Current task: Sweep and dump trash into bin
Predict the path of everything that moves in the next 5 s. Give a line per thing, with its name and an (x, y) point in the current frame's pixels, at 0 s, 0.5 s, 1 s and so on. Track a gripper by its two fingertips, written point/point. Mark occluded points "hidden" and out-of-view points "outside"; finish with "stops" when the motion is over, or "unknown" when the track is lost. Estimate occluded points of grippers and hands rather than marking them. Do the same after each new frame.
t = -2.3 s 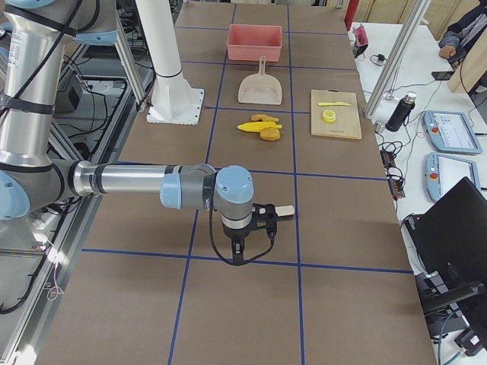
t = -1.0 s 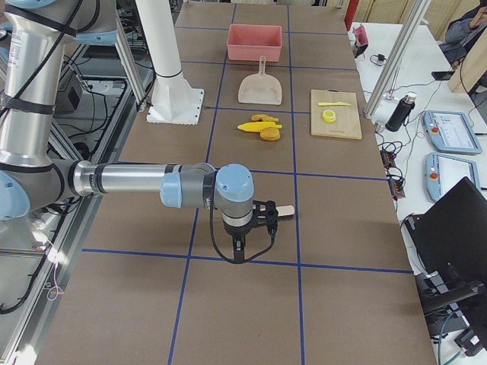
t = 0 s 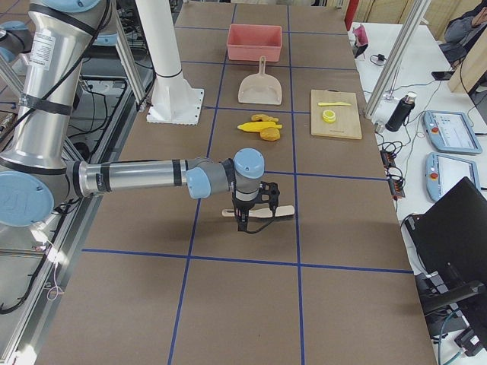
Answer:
beige hand brush: (262, 213) (262, 213) (262, 213) (262, 213) (262, 214) (265, 209) (270, 201) (273, 192) (274, 181) (276, 171) (274, 160)
robot's left gripper: outside/(277, 4) (292, 0)/(285, 6) (291, 14)/(280, 21) (281, 23)/(267, 29) (278, 31)/(263, 34) (281, 45)/(266, 47) (273, 58)/(258, 58) (267, 65)/(252, 64) (268, 67)/(253, 66) (269, 70)/(254, 69) (270, 74)/(257, 73)
robot's right gripper: (242, 206)/(242, 228) (235, 201)/(236, 222) (231, 205)/(232, 226) (229, 208)/(230, 227) (230, 213)/(231, 222) (231, 214)/(231, 220) (237, 204)/(237, 210) (240, 189)/(241, 195) (243, 174)/(244, 180) (242, 164)/(241, 170) (242, 154)/(241, 161)

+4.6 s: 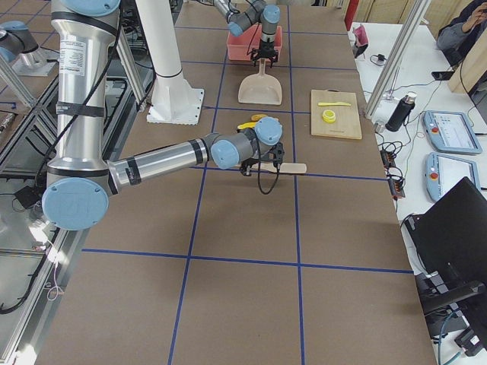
beige hand brush: (276, 168) (273, 157) (269, 147) (266, 139) (264, 136) (262, 134) (260, 129) (259, 122) (257, 115) (257, 103) (260, 95)
beige dustpan: (260, 87) (262, 88) (265, 89) (266, 90) (264, 94) (263, 97) stops
yellow toy corn cob: (258, 126) (258, 126) (258, 126) (258, 126) (258, 125) (258, 124) (257, 120) (256, 114) (255, 108) stops
orange-brown toy potato: hidden hidden hidden (270, 132) (270, 130) (270, 127) (270, 123) (271, 116) (272, 109) (273, 103) (274, 103)
robot's left gripper: (269, 71)/(255, 70) (267, 75)/(260, 74) (264, 72)/(264, 72) (268, 74)/(267, 74) (265, 80)/(265, 80) stops
robot's right gripper: (242, 163)/(242, 169) (242, 150)/(242, 156) (240, 142)/(240, 148) (232, 134)/(232, 140) (230, 136)/(230, 142) (232, 130)/(232, 135) (232, 128)/(232, 133) (232, 122)/(232, 127) (231, 111)/(231, 116) (231, 98)/(231, 103) (232, 90)/(231, 95)

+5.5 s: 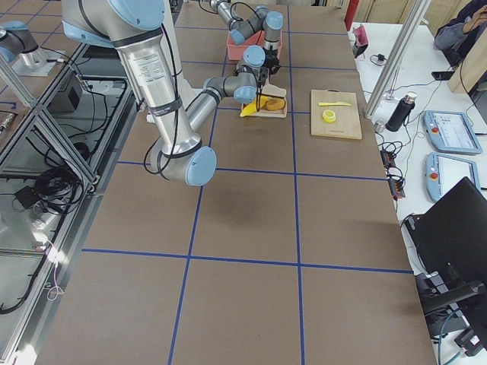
beige hand brush: (263, 88) (278, 96) (283, 124) (286, 154) (276, 181) (269, 207) (261, 233) (264, 241) (267, 247) (269, 249) (269, 250)
beige dustpan: (264, 100) (264, 100) (266, 100) (269, 100) (271, 99) (283, 84) (296, 68) (291, 45) (282, 25) (266, 9) (264, 1)
yellow toy corn cob: (253, 106) (253, 107) (256, 108) (259, 108) (262, 106) (275, 90) (289, 73) (284, 49) (274, 29) (258, 13) (255, 2)
orange-brown toy potato: (275, 104) (275, 104) (277, 104) (279, 104) (281, 102) (293, 85) (307, 67) (301, 44) (291, 24) (275, 10) hidden
tan toy ginger root: hidden hidden hidden (256, 100) (257, 99) (269, 85) (282, 70) (277, 47) (268, 27) (253, 10) hidden
robot's left gripper: (264, 83)/(264, 83) (265, 84)/(264, 84) (265, 85)/(265, 85) (265, 85)/(264, 85) (265, 85)/(265, 85) (270, 79)/(269, 79) (281, 59)/(280, 59) (278, 38)/(277, 38) (266, 21)/(265, 21) (252, 8)/(252, 8) outside
robot's right gripper: (234, 83)/(233, 89) (247, 87)/(246, 92) (258, 112)/(257, 118) (253, 149)/(253, 155) (244, 178)/(244, 184) (237, 208)/(237, 214) (227, 234)/(228, 240) (228, 241)/(228, 248) (234, 240)/(233, 247) stops

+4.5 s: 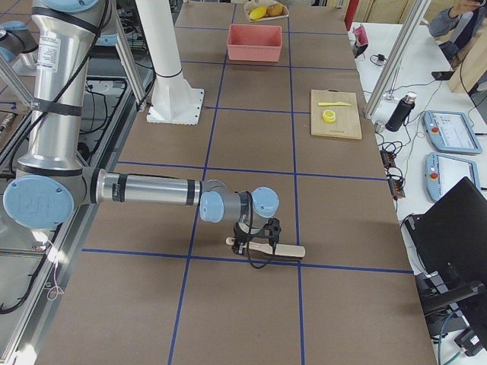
beige dustpan: (266, 9) (264, 1) (261, 1) (258, 1) (255, 2) (250, 4) (246, 6) (243, 8) (241, 10) stops
yellow toy corn cob: (258, 13) (255, 2) (254, 1) (253, 2) (251, 3) (246, 6) (240, 9) (241, 13) (241, 17) (247, 24) (256, 33)
orange-brown toy potato: (275, 10) hidden hidden hidden (263, 1) (258, 2) (253, 4) (252, 9) (252, 14) (249, 21) (245, 31)
tan toy ginger root: (253, 10) hidden hidden hidden hidden hidden (233, 6) (233, 11) (232, 15) (235, 22) (240, 30)
robot's left gripper: (252, 8)/(252, 8) outside outside outside outside outside outside outside outside outside outside
robot's right gripper: (235, 242)/(234, 248) (236, 242)/(235, 249) (237, 241)/(236, 247) (240, 232)/(238, 252) (253, 230)/(250, 254) (264, 236)/(259, 262) stops

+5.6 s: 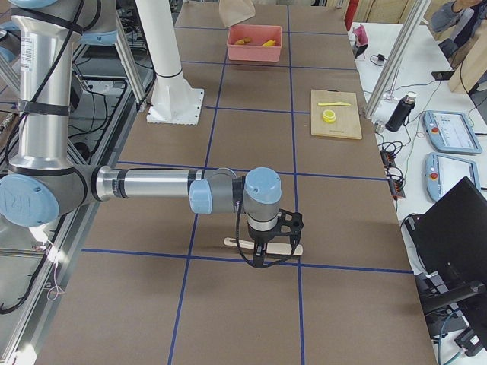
beige dustpan: (237, 9) (254, 6) (272, 4) (270, 26) (263, 54) (257, 68) (253, 78) stops
robot's left gripper: outside outside outside (267, 6)/(266, 6) (261, 40)/(260, 40) (259, 57)/(259, 57) (255, 65)/(255, 65) (255, 67)/(254, 67) (260, 64)/(246, 62) (264, 51)/(249, 51) (281, 24)/(270, 28)

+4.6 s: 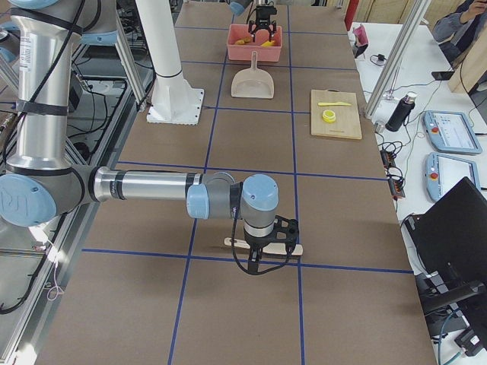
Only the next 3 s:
robot's left gripper: (269, 45)/(254, 46) (284, 17)/(274, 22) (277, 5)/(273, 11) outside/(268, 0) outside stops

